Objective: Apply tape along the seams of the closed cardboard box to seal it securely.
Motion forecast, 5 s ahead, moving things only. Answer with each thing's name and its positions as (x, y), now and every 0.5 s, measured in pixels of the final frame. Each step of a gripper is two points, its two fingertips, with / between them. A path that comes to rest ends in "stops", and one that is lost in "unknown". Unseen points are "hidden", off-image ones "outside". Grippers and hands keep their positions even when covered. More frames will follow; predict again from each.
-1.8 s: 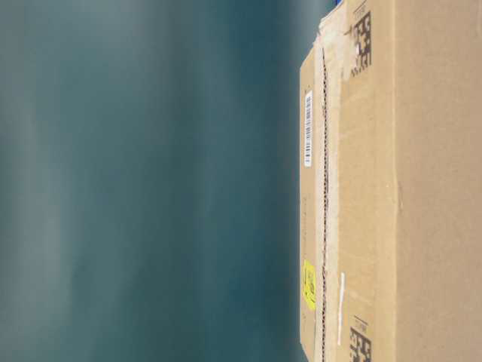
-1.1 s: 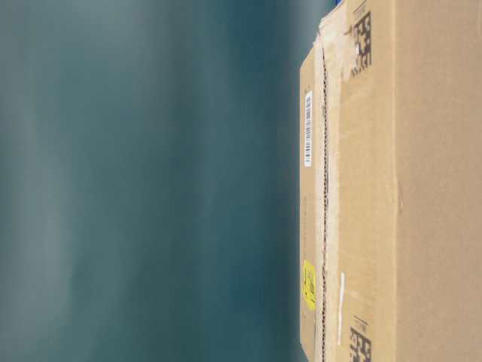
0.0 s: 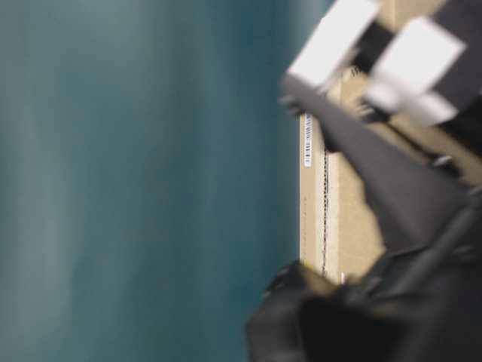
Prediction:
brown tape strip: hidden hidden hidden hidden (283, 26) (277, 124) (318, 156) (319, 183) (316, 194) (320, 204) (323, 205)
robot's left gripper: outside outside outside outside (207, 61)/(217, 65) (203, 154)/(209, 157) (265, 197)/(271, 200) (294, 224)/(299, 228) (285, 234)/(290, 238) (304, 249)/(309, 253) (305, 241)/(310, 245)
robot's right gripper: outside outside outside outside outside outside (96, 4)/(98, 9) (130, 87)/(131, 89) (143, 113)/(144, 114) (155, 146)/(155, 146) (158, 178)/(161, 174)

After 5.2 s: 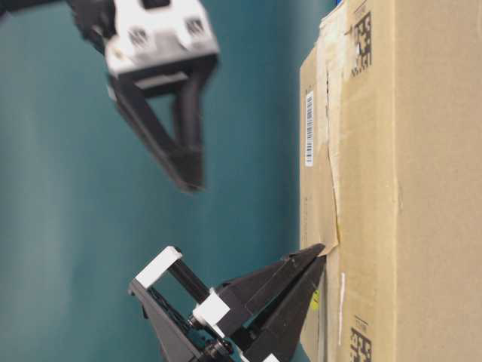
brown tape strip: (324, 202) (324, 202) (326, 203) (327, 203) (326, 204) (323, 206) (322, 209) stops
robot's left gripper: (307, 241)/(312, 245) (307, 241)/(312, 245) (307, 241)/(311, 245) (302, 233)/(308, 237) (266, 202)/(332, 263) (279, 206)/(333, 274) (281, 214)/(331, 284) (233, 221)/(294, 285) (137, 213)/(185, 231) (236, 229)/(246, 229) (289, 227)/(290, 227)
robot's right gripper: (186, 202)/(185, 194) (302, 232)/(289, 219) (322, 223)/(312, 215) stops

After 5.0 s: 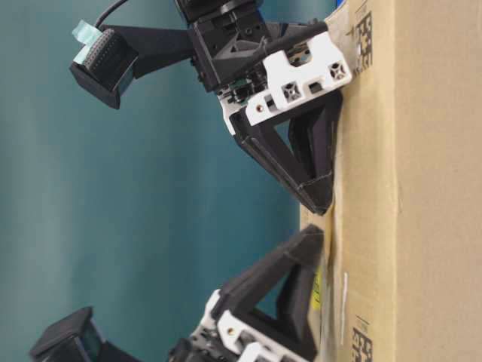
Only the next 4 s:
brown tape strip: (322, 213) (331, 213) (328, 213) (326, 214) (324, 214) (325, 214) (328, 214) (335, 216) (333, 216)
robot's left gripper: (290, 226)/(292, 227) (320, 221)/(322, 221) (302, 209)/(304, 209) (300, 201)/(302, 201) (320, 262)/(323, 263) (258, 231)/(260, 232) (313, 225)/(316, 226) (339, 236)/(342, 237) (330, 275)/(332, 277)
robot's right gripper: (323, 220)/(314, 212) (315, 221)/(306, 213) (304, 227)/(301, 224) (312, 228)/(309, 225) (325, 165)/(322, 163) (259, 200)/(257, 198) (316, 246)/(313, 243) (331, 236)/(328, 233) (325, 179)/(322, 177)

